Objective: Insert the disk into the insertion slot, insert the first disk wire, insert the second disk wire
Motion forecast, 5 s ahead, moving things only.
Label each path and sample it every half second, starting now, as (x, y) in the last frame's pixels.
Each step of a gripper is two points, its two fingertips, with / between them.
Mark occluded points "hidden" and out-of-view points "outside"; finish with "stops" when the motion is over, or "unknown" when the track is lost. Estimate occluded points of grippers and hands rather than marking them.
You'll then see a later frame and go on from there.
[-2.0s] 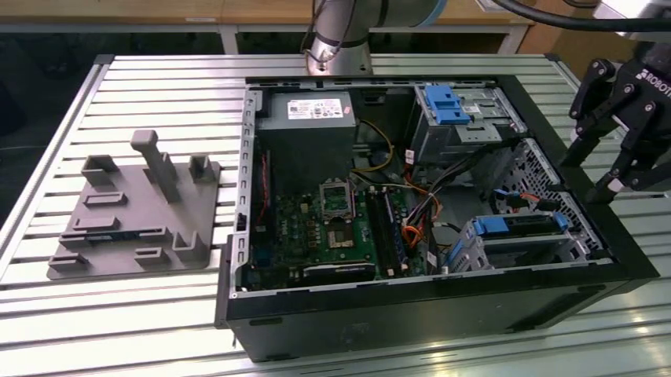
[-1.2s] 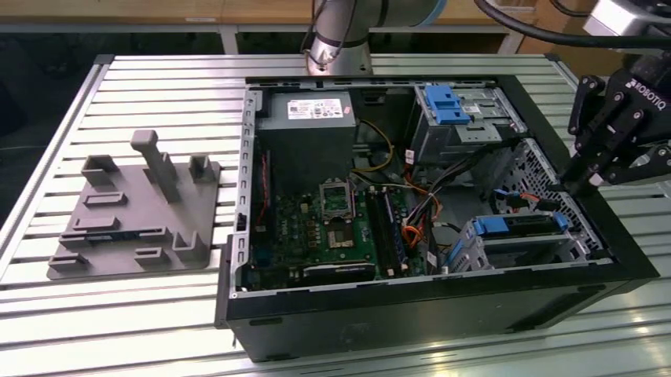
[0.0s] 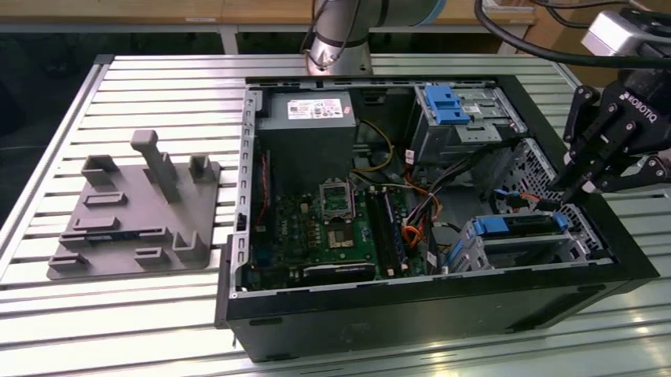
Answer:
gripper: (560, 187)/(570, 201) (557, 188)/(566, 202) (555, 189)/(564, 202) (553, 187)/(562, 201) (551, 187)/(559, 200) (552, 188)/(560, 201) (551, 188)/(559, 202) (550, 189)/(558, 203) stops

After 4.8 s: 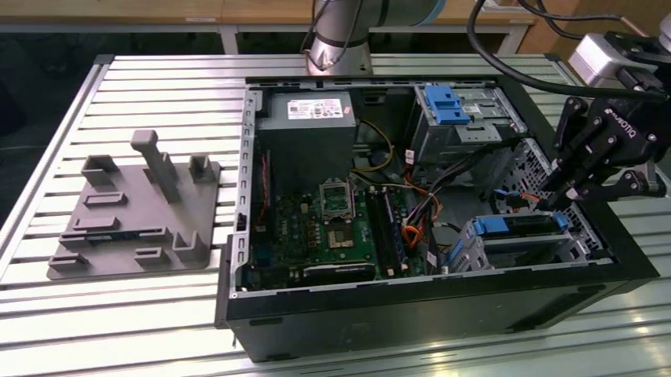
gripper: (547, 192)/(555, 205) (547, 193)/(555, 207) (547, 194)/(554, 208) (546, 195)/(553, 209) (545, 196)/(552, 209) (545, 198)/(551, 208) (547, 201)/(549, 206) (546, 202)/(548, 206) stops

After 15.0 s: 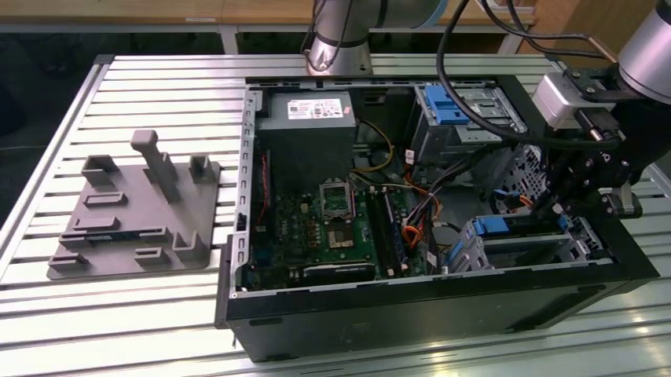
gripper: (541, 212)/(543, 217) (540, 213)/(543, 218) (540, 213)/(543, 218) (540, 214)/(542, 219) (539, 215)/(542, 219) (538, 216)/(541, 221) (536, 213)/(542, 224) (537, 206)/(547, 224) (540, 196)/(551, 214) (543, 184)/(554, 202) (544, 181)/(555, 198)

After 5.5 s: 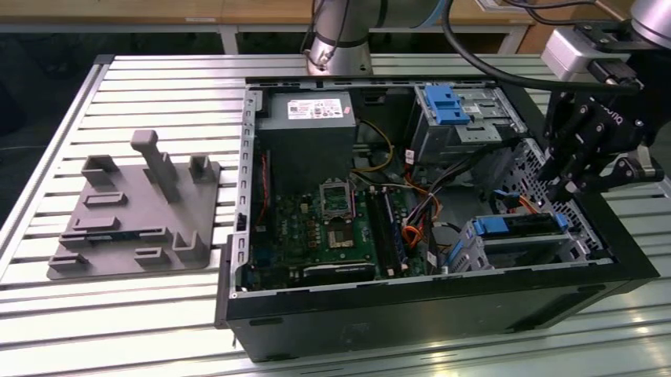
gripper: (544, 181)/(555, 199) (544, 182)/(555, 199) (544, 181)/(555, 199) (539, 175)/(550, 192) (532, 178)/(544, 194) (526, 184)/(538, 200) (527, 191)/(540, 206) (524, 189)/(537, 203) (515, 188)/(528, 201) (513, 192)/(525, 205) (508, 187)/(520, 199)

